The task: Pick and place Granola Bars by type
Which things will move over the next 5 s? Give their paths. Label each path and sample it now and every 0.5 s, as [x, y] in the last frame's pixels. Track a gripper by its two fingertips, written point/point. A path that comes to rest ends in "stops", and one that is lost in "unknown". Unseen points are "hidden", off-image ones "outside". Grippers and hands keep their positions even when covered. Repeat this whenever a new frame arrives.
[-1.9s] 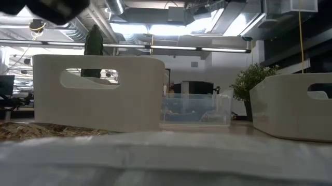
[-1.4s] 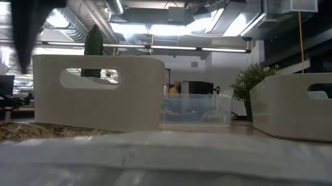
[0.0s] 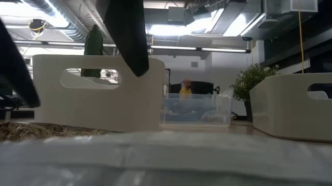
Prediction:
blue and orange granola bar: [88, 136] [90, 136] [102, 135] [113, 132] [122, 68] hidden hidden hidden [137, 22] [129, 44] hidden
robot's left gripper: [134, 80]/[50, 105] [120, 130]/[29, 162] [126, 151]/[52, 184] [98, 163]/[92, 166] [108, 84]/[107, 85] outside outside outside [147, 28]/[147, 28] [138, 47]/[139, 46] [144, 32]/[149, 22]

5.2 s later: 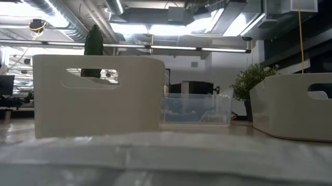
silver-white granola bar: [166, 161] [166, 161] [166, 161] [166, 161] [166, 161] [166, 161] [159, 153] hidden hidden hidden hidden
robot's left gripper: outside outside outside [65, 61]/outside [83, 99]/outside outside outside [84, 11]/[77, 8] outside outside outside

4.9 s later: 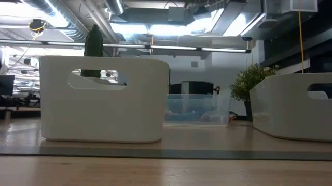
silver-white granola bar: hidden [158, 8] [145, 22] [123, 47] hidden hidden hidden hidden hidden hidden hidden
red and green granola bar: [218, 117] [218, 117] [218, 117] [218, 117] [218, 117] [218, 117] [218, 117] [218, 117] [218, 117] [216, 102] [208, 53]
robot's left gripper: outside [145, 3]/[146, 2] [131, 16]/[132, 15] [112, 53]/[114, 52] [92, 39]/[102, 32] [102, 4]/outside outside [111, 4]/[121, 1] [114, 3]/outside stops
robot's right gripper: outside outside outside [218, 18]/[212, 22] [219, 43]/[214, 45] [226, 62]/[221, 65] [228, 89]/[222, 88] [228, 107]/[221, 106] [226, 122]/[221, 120] [230, 121]/[229, 121] [212, 63]/[212, 63]

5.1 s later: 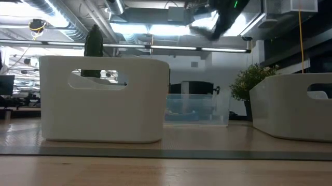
red and green granola bar: [204, 33] hidden [269, 4] [274, 25] [292, 47] [308, 68] [319, 94] [321, 99] stops
robot's left gripper: [114, 2]/outside [115, 2]/[123, 0] [115, 1]/outside [114, 0]/outside outside outside outside [122, 15]/[129, 15] [155, 55]/[162, 54] [153, 85]/[160, 84] [152, 104]/[159, 104]
robot's right gripper: [211, 41]/[212, 41] outside [266, 2]/[266, 4] [284, 17]/[286, 20] outside outside [286, 51]/[298, 59] [249, 31]/[254, 35] [231, 38]/[236, 38] [222, 40]/[226, 41] [222, 41]/[225, 43]

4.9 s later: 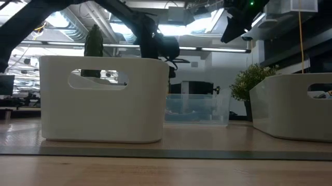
blue granola bar: [167, 116] [167, 116] hidden hidden [141, 23] hidden hidden [193, 54] [216, 102] [191, 116] [191, 116]
clear plastic bin: [193, 110] [194, 109] [199, 109] stops
robot's left gripper: [152, 102]/[159, 102] [151, 111]/[158, 111] [146, 119]/[152, 119] [152, 111]/[153, 111] [159, 15]/[160, 14] outside outside [202, 57]/[202, 56] [201, 68]/[205, 65] [181, 46]/[187, 42] [162, 61]/[167, 59]
robot's right gripper: [221, 41]/[225, 43] [222, 42]/[225, 43] [222, 42]/[225, 43] [221, 41]/[224, 42] [221, 41]/[224, 42] [224, 43]/[226, 44] [231, 33]/[234, 35] [235, 34]/[238, 36] [236, 34]/[238, 36] [234, 32]/[236, 34] [224, 22]/[226, 24]

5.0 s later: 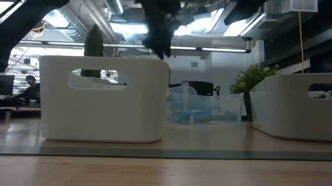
blue granola bar: [182, 117] [182, 117] [182, 117] [181, 117] [177, 117] [174, 117] [171, 117] hidden hidden hidden hidden
robot's left gripper: [163, 58]/[168, 56] [163, 91]/[168, 88] [166, 99]/[170, 97] [169, 112]/[175, 109] [169, 119]/[174, 118] [166, 120]/[170, 119] [171, 112]/[172, 112] [185, 61]/[185, 61] outside outside outside
robot's right gripper: [224, 22]/[226, 24] [223, 25]/[224, 27] [220, 27]/[222, 29] [220, 27]/[222, 29] [220, 27]/[222, 29] [220, 27]/[222, 29] [220, 27]/[222, 29] [221, 28]/[223, 30] [224, 31]/[225, 33] [219, 25]/[220, 27] [218, 24]/[219, 27]

